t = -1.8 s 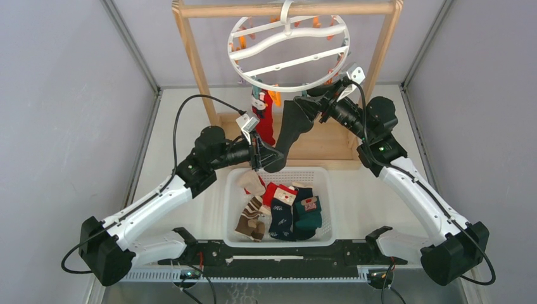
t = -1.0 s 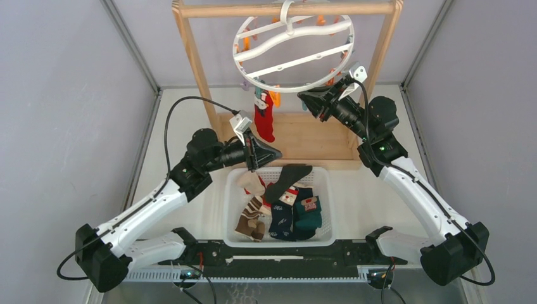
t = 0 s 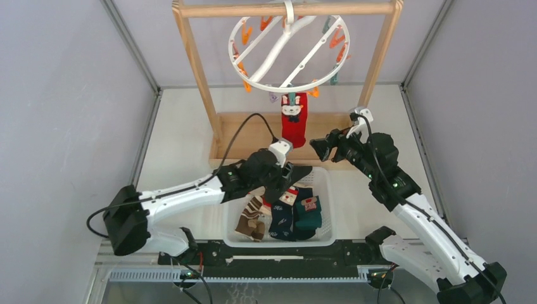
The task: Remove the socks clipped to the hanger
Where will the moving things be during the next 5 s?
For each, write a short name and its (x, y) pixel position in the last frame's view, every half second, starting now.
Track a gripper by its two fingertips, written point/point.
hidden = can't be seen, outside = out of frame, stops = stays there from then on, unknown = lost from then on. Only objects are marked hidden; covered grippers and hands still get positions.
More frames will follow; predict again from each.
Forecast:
dark grey sock: (286, 181) (285, 183) (284, 184) (285, 183) (283, 190) (278, 195) stops
red sock with bear face: (294, 119) (297, 116) (301, 114) (296, 125) (296, 117) (294, 128) (293, 125) (292, 122) (288, 122) (283, 125) (286, 126)
robot's left gripper: (276, 171)/(289, 180) (281, 170)/(295, 180) (286, 180)/(288, 181) (288, 177)/(288, 177) (281, 183)/(281, 183) (264, 189)/(277, 195) (253, 181)/(275, 190) (246, 181)/(269, 190) stops
robot's right gripper: (311, 141)/(326, 136) (322, 151)/(336, 147) (324, 154)/(339, 150) (328, 154)/(342, 150) (327, 154)/(341, 150) (326, 159)/(340, 155) (323, 160)/(337, 157) (317, 151)/(330, 148) (299, 136)/(310, 129) (280, 140)/(290, 131) (281, 144)/(281, 143)

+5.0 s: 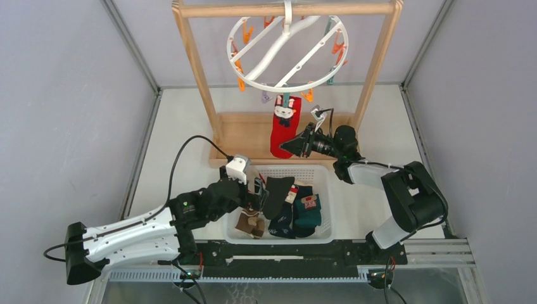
red sock with bear face: (285, 126) (289, 130) (290, 139) (290, 145) (290, 148) (289, 149) stops
white round clip hanger: (287, 50) (288, 51) (288, 51) (289, 51) (288, 51) (289, 50) (288, 50) (293, 50) (296, 51) stops
robot's left gripper: (244, 183)/(267, 191) (244, 167)/(267, 177) (255, 129)/(277, 142) (267, 108)/(281, 123) (272, 108)/(285, 122) (277, 99)/(288, 112) (280, 95)/(290, 107) (284, 93)/(292, 103) (287, 93)/(294, 106) (285, 94)/(290, 107) (290, 99)/(294, 110)
robot's right gripper: (280, 144)/(282, 142) (286, 148)/(286, 148) (291, 162)/(291, 162) (291, 169)/(291, 169) (290, 172)/(290, 172) (288, 177)/(288, 177) (287, 178)/(287, 178) (287, 178)/(287, 178) (288, 178)/(288, 178) (286, 180)/(286, 180) (286, 183)/(286, 183)

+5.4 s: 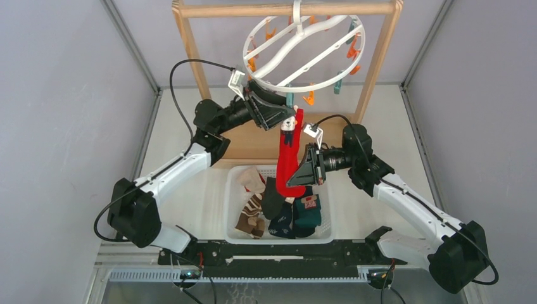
red sock with bear face: (289, 153) (288, 154) (288, 155) (290, 183) (291, 194) (292, 194) (294, 196) (283, 195) (268, 193) (256, 192) (265, 197)
robot's left gripper: (292, 100)/(295, 110) (288, 92)/(290, 100) (287, 92)/(288, 96) (287, 92)/(288, 95) (283, 96)/(289, 103) (269, 115)/(280, 124) (245, 132)/(260, 142) (228, 150)/(245, 156) (218, 164)/(237, 164) (214, 165)/(233, 164) (214, 166)/(233, 165)
robot's right gripper: (286, 184)/(286, 184) (285, 186)/(285, 186) (284, 187)/(284, 187) (284, 187)/(284, 187) (284, 189)/(284, 189) (285, 192)/(285, 192) (287, 197)/(287, 197) (280, 192)/(280, 192) (265, 184)/(265, 184) (246, 192)/(249, 189) (255, 192)/(265, 183)

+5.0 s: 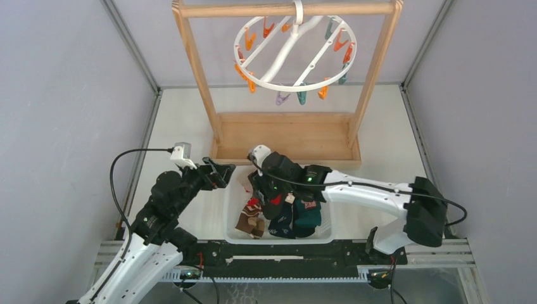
red sock with bear face: (265, 197) (263, 199) (263, 200) (266, 208) stops
robot's left gripper: (214, 166)/(233, 165) (215, 168)/(235, 166) (214, 170)/(234, 168) (211, 169)/(231, 167) (203, 169)/(224, 165) (186, 146)/(211, 142) (177, 153)/(202, 147) (173, 158)/(198, 153) (176, 158)/(200, 154) (174, 157)/(198, 153) (171, 155)/(194, 150)
robot's right gripper: (255, 195)/(264, 186) (252, 175)/(258, 170) (249, 182)/(255, 177) (256, 201)/(261, 196) (254, 187)/(273, 172) (312, 147)/(336, 142) (348, 148)/(371, 151) (354, 156)/(377, 161) (364, 151)/(386, 159) (361, 146)/(383, 153) (357, 142)/(379, 146)

